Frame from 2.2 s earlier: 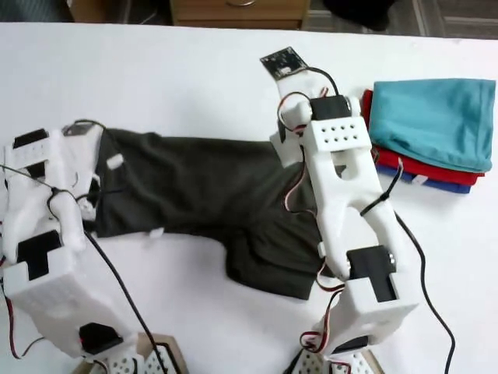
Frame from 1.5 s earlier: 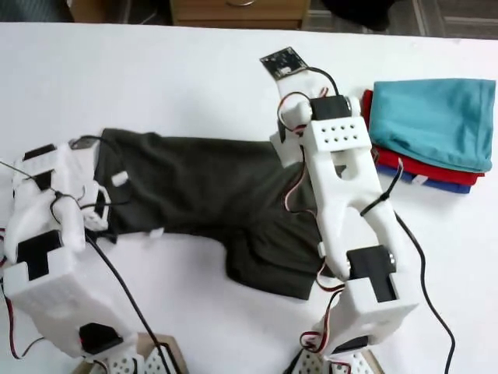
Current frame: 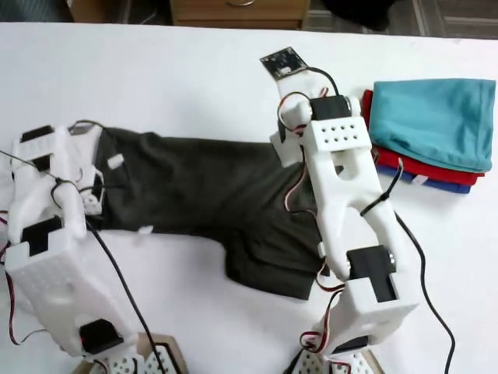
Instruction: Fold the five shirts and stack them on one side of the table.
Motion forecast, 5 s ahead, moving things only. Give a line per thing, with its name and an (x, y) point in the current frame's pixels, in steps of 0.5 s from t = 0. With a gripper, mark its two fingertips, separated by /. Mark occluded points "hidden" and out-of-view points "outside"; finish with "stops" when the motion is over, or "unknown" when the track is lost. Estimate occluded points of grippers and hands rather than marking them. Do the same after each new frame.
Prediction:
left gripper: (97, 228)/(88, 226) (91, 216)/(82, 214) (92, 214)/(77, 211) (97, 209)/(80, 205) (108, 212)/(90, 206) (108, 202)/(89, 198) (118, 208)/(99, 204) stops
right gripper: (307, 182)/(318, 178) (307, 182)/(318, 178) (307, 182)/(318, 178) (307, 182)/(318, 178) (302, 188)/(313, 184) (286, 217)/(297, 209) (266, 261)/(278, 248) (265, 276)/(278, 260) (269, 270)/(283, 254) stops

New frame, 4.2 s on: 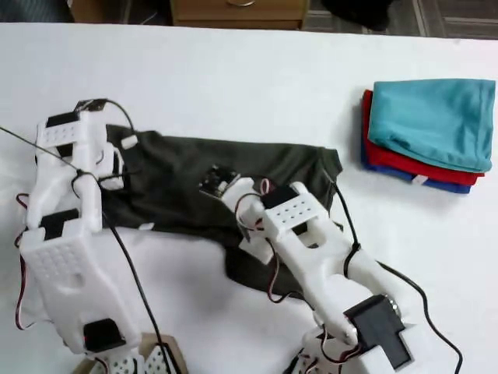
right gripper: (271, 265)/(285, 250) (268, 267)/(282, 252) (265, 270)/(279, 254) (262, 272)/(276, 256) (265, 276)/(279, 261) (266, 281)/(279, 265) (271, 265)/(285, 249) (271, 261)/(285, 246) (269, 263)/(283, 247) (267, 264)/(281, 248) (262, 274)/(275, 259)

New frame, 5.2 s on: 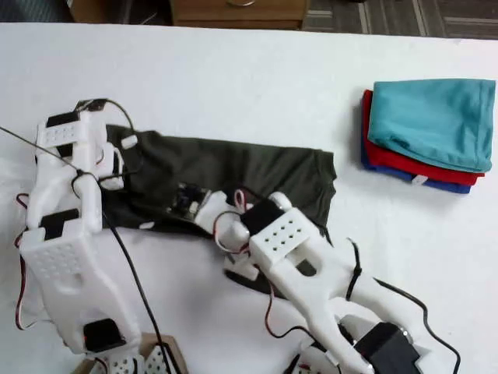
dark olive shirt: (220, 202) (220, 202) (220, 201) (220, 200) (220, 196) (219, 193) (218, 188) (216, 183) stops
right gripper: (259, 278)/(272, 265) (264, 289)/(275, 275) (265, 290)/(271, 283) (265, 283)/(271, 277) (272, 259)/(278, 253) (279, 235)/(286, 230) (293, 203)/(299, 200) (296, 181)/(303, 178) (263, 199)/(272, 193) (252, 207)/(263, 199) (245, 213)/(256, 205)

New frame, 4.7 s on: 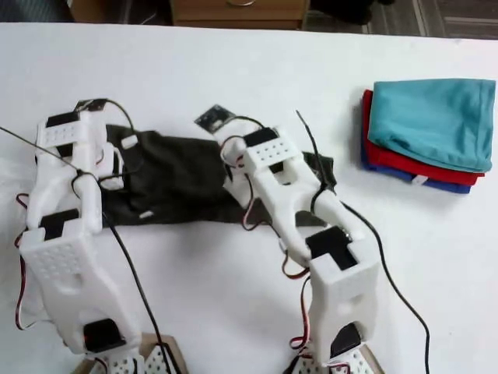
dark olive shirt: (216, 182) (216, 183) (216, 184) (216, 184) (216, 184) (216, 184) (212, 186) (218, 188) (242, 187) (260, 186) (264, 186)
left gripper: (118, 210)/(102, 206) (118, 210)/(102, 206) (118, 210)/(102, 206) (118, 204)/(101, 201) (117, 194)/(100, 192) (116, 184)/(98, 183) (105, 184)/(97, 182) (139, 181)/(133, 179) (221, 179)/(216, 175) (275, 183)/(269, 179) (297, 183)/(291, 178)
right gripper: (253, 208)/(264, 200) (240, 217)/(250, 209) (227, 226)/(237, 217) (247, 223)/(257, 216) (288, 214)/(301, 208) (330, 204)/(344, 200) (359, 230)/(372, 230) (366, 265)/(379, 267) (372, 276)/(384, 279) stops

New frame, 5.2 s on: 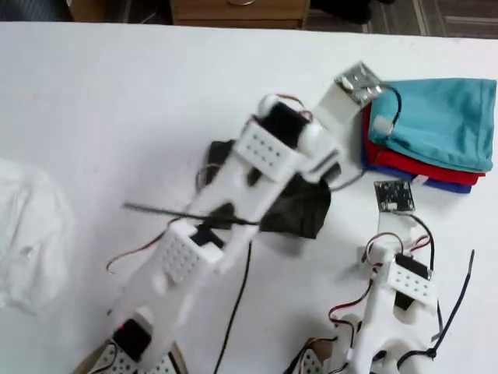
left gripper: (304, 181)/(298, 176) (267, 177)/(261, 173) (276, 173)/(270, 169) (285, 170)/(279, 165) (293, 173)/(286, 168) (300, 175)/(294, 170) (305, 187)/(297, 180) (296, 182)/(285, 175) (288, 183)/(275, 174) (295, 209)/(282, 198) (302, 234)/(289, 222)

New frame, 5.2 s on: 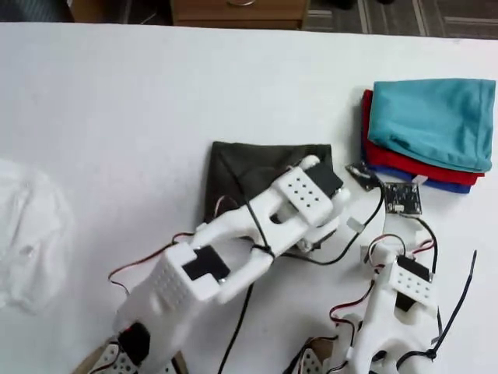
left gripper: (305, 245)/(292, 232) (252, 204)/(238, 196) (221, 179)/(206, 174) (223, 180)/(208, 173) (225, 180)/(210, 173) (222, 177)/(207, 170) (224, 169)/(208, 162) (226, 168)/(211, 162) (226, 175)/(212, 168) (219, 168)/(204, 161) (216, 164)/(200, 157)
right gripper: (376, 277)/(387, 280) (375, 277)/(387, 280) (366, 275)/(378, 278) (344, 272)/(357, 272) (323, 269)/(336, 266) (320, 276)/(334, 272) (328, 267)/(342, 264) (324, 261)/(338, 258) (312, 264)/(325, 259) (326, 247)/(340, 244) (335, 237)/(349, 235)

